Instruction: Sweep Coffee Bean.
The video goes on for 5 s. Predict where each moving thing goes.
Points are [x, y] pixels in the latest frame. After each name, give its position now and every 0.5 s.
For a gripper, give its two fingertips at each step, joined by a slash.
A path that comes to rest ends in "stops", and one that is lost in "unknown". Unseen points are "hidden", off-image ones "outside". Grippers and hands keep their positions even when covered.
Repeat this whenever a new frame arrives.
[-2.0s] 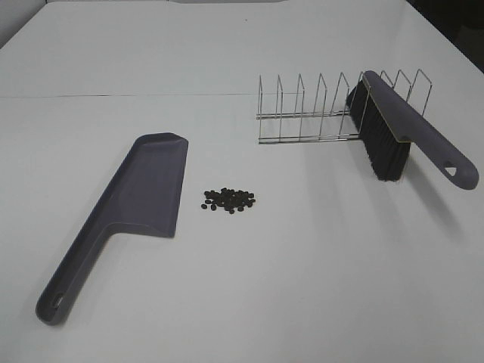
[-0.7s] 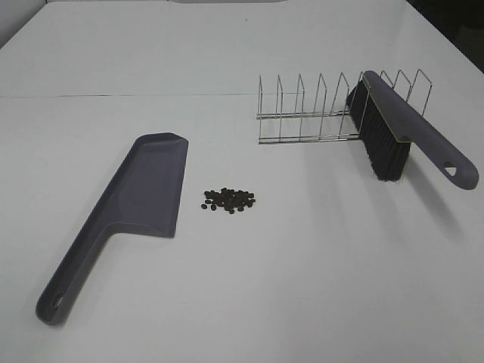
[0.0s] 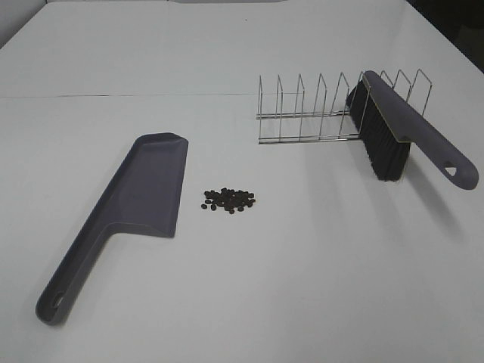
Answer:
left gripper: outside outside outside outside outside outside outside [2, 234]/[76, 247] [30, 241]/[107, 251] [43, 244]/[103, 253] [55, 246]/[99, 254]

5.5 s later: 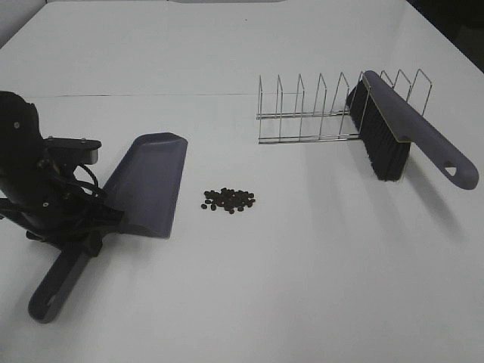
purple-gray brush with black bristles: [402, 131] [402, 131] [402, 131] [402, 131] [402, 131] [402, 131] [402, 131] [402, 131] [397, 131] [396, 129] [403, 108]
right gripper: outside outside outside outside [365, 85]/[433, 87] [362, 115]/[426, 115] [359, 130]/[423, 129] [360, 134]/[422, 131] [373, 134]/[410, 130] [378, 132]/[407, 128] [381, 110]/[413, 107]

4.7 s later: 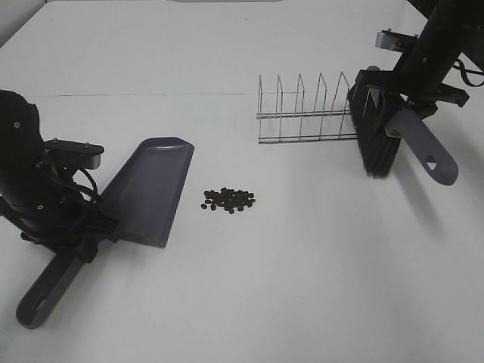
purple-gray dustpan: [116, 219] [120, 220] [128, 221] [131, 218] [133, 216] [136, 211] [140, 205] stops
purple-gray brush with black bristles: [396, 127] [395, 118] [380, 142] [380, 177] [302, 209] [212, 224] [192, 210] [201, 191] [214, 167] [211, 152] [230, 142]
dark coffee beans: [228, 200] [228, 200] [228, 200] [228, 200] hidden hidden hidden [179, 182] stops
left gripper: [61, 253]/[89, 262] [65, 253]/[93, 262] [72, 253]/[99, 263] [75, 250]/[103, 260] [78, 247]/[105, 257] [81, 241]/[108, 251] [86, 234]/[113, 244] [89, 232]/[117, 242] stops
right gripper: [378, 130]/[407, 126] [372, 122]/[404, 118] [352, 147]/[386, 141] [353, 176]/[386, 170] [276, 207]/[306, 203] [187, 221]/[216, 219] [168, 206]/[201, 205] [182, 192]/[213, 190] [199, 173]/[227, 170] [194, 160]/[225, 156] [211, 150]/[242, 143]

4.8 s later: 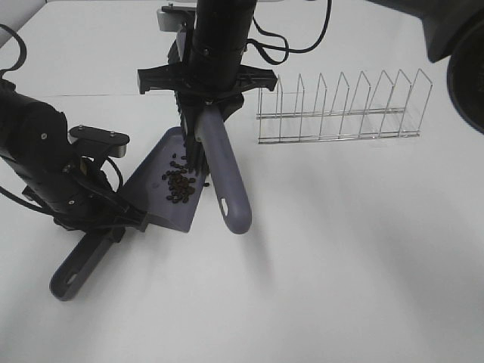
purple-gray brush with black bristles: [207, 133] [265, 155] [308, 160] [265, 171] [223, 181] [192, 185] [221, 161] [295, 139] [378, 154] [454, 180] [434, 176]
dark coffee beans: [179, 182] [179, 182] [179, 182] [171, 183] [163, 184] [156, 186] [154, 188] [154, 188] [154, 188] stops
right gripper: [189, 144]/[222, 139] [245, 159]/[273, 150] [288, 163]/[315, 152] [246, 173]/[275, 163] [204, 182]/[236, 173] [174, 185]/[207, 177] [204, 163]/[236, 156] [276, 141]/[309, 134] [353, 155]/[389, 147] [435, 184]/[470, 177] [415, 182]/[447, 175]

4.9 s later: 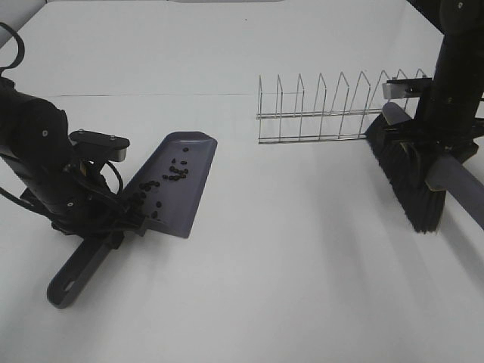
purple-gray brush with black bristles: [437, 180] [414, 154] [400, 134] stops
left gripper: [87, 239]/[115, 249] [87, 239]/[115, 249] [87, 240]/[115, 249] [87, 240]/[115, 250] [93, 244]/[121, 252] [95, 246]/[125, 252] [85, 245]/[138, 252] [66, 247]/[119, 251] [0, 167]/[54, 166] outside outside
right gripper: [418, 186]/[451, 178] [395, 160]/[424, 153] [382, 140]/[411, 135] [369, 133]/[410, 129] [364, 94]/[406, 95] [363, 62]/[405, 67] [362, 45]/[405, 51] [390, 67]/[438, 74] [443, 103]/[482, 110] outside outside

